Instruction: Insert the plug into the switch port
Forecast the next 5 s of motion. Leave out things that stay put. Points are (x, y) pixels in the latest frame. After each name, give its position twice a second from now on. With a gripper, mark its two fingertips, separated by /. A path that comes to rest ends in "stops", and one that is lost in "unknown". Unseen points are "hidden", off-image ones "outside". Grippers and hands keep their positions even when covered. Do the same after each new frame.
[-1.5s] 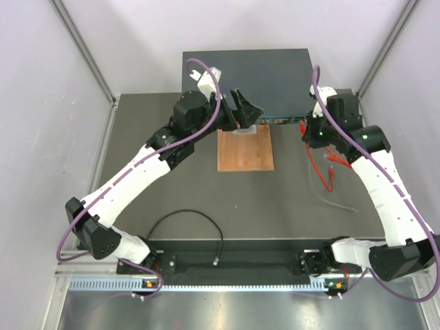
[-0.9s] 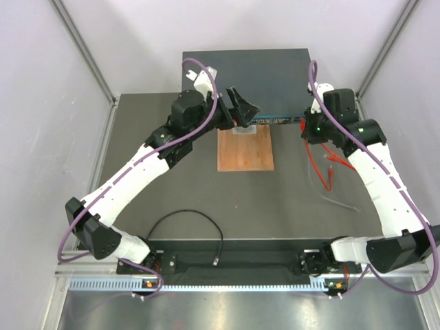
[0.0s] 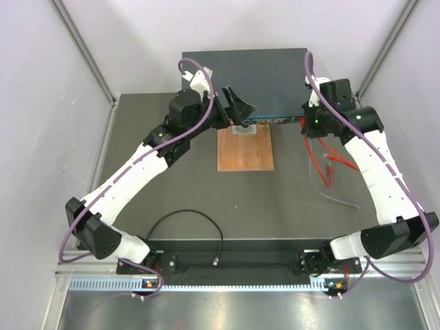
black network cable: (193, 225) (193, 225) (193, 225) (193, 225) (193, 225) (194, 224) (209, 215) (261, 192) (297, 181) (307, 181) (309, 179)
robot's left gripper: (234, 113)/(254, 108) (233, 114)/(252, 109) (240, 138)/(248, 157) (234, 233)/(219, 255) (228, 250)/(209, 258) (220, 250)/(217, 250) (250, 219)/(250, 219) (263, 142)/(263, 142) (271, 132)/(271, 132) (281, 138)/(281, 138) (283, 137)/(290, 137)
robot's right gripper: (304, 131)/(304, 131) (305, 130)/(305, 130) (293, 129)/(314, 123) (301, 148)/(328, 137) (308, 150)/(334, 143) (309, 152)/(335, 145) (309, 149)/(336, 142) (307, 145)/(332, 136) (290, 153)/(300, 145) (277, 158)/(286, 149) (280, 157)/(280, 157)

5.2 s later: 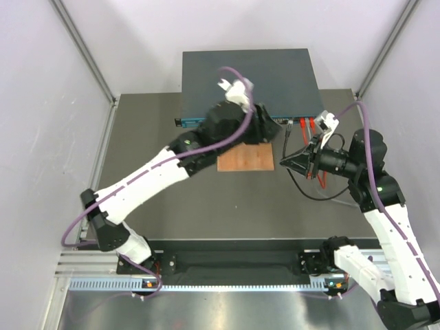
black network cable: (309, 177) (308, 179) (309, 180) (309, 176) (306, 175) (309, 171) (314, 170) (317, 166) stops
robot's left gripper: (268, 128)/(281, 128) (274, 128)/(282, 127) (286, 140)/(288, 140) (285, 136)/(285, 136) (288, 137)/(288, 137) (282, 137)/(293, 132) (257, 117)/(275, 115) (251, 116)/(269, 115) (246, 117)/(264, 115) (243, 115)/(261, 112) (245, 115)/(262, 112)
robot's right gripper: (281, 160)/(281, 160) (278, 171)/(278, 171) (279, 175)/(279, 175) (286, 164)/(291, 158) (284, 153)/(288, 149) (289, 153)/(289, 153) (294, 148)/(294, 148) (299, 139)/(299, 139) stops

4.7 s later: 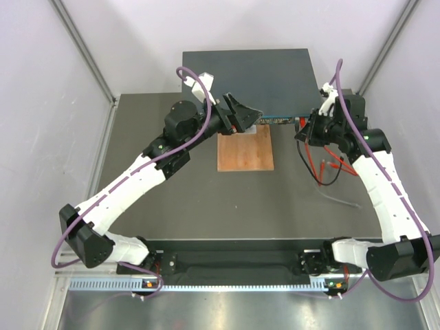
black network cable: (318, 164) (318, 164) (318, 164) (315, 164) (314, 164) (315, 164) (316, 162) (315, 161) (315, 159) (319, 155) (318, 155)

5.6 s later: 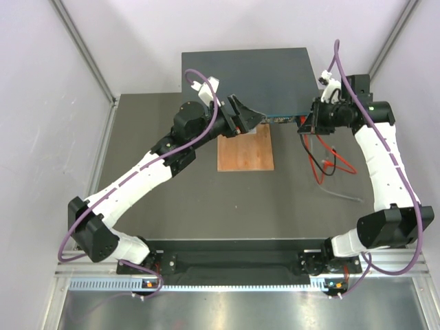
robot's left gripper: (248, 121)/(265, 116) (248, 121)/(264, 116) (247, 121)/(264, 116) (247, 121)/(264, 116) (247, 121)/(264, 116) (248, 121)/(264, 116) (248, 121)/(264, 116) (248, 121)/(264, 116) (248, 121)/(264, 117) (246, 120)/(264, 117) (237, 112)/(256, 112)
robot's right gripper: (300, 131)/(300, 131) (301, 129)/(301, 129) (301, 128)/(301, 128) (299, 127)/(302, 127) (299, 129)/(303, 128) (297, 137)/(303, 136) (301, 140)/(301, 140) (299, 140)/(299, 140) (299, 139)/(299, 139) (299, 137)/(301, 137) (302, 133)/(325, 126)

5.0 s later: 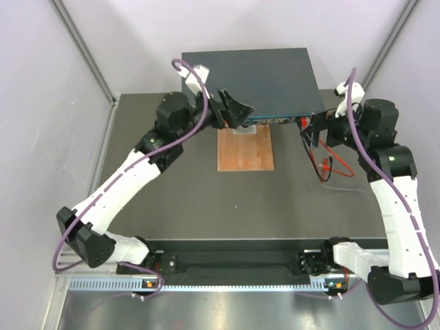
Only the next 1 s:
robot's left gripper: (234, 107)/(253, 108) (168, 80)/(190, 80) (136, 132)/(163, 132)
robot's right gripper: (303, 132)/(328, 124) (327, 114)/(355, 109) (336, 133)/(361, 133)

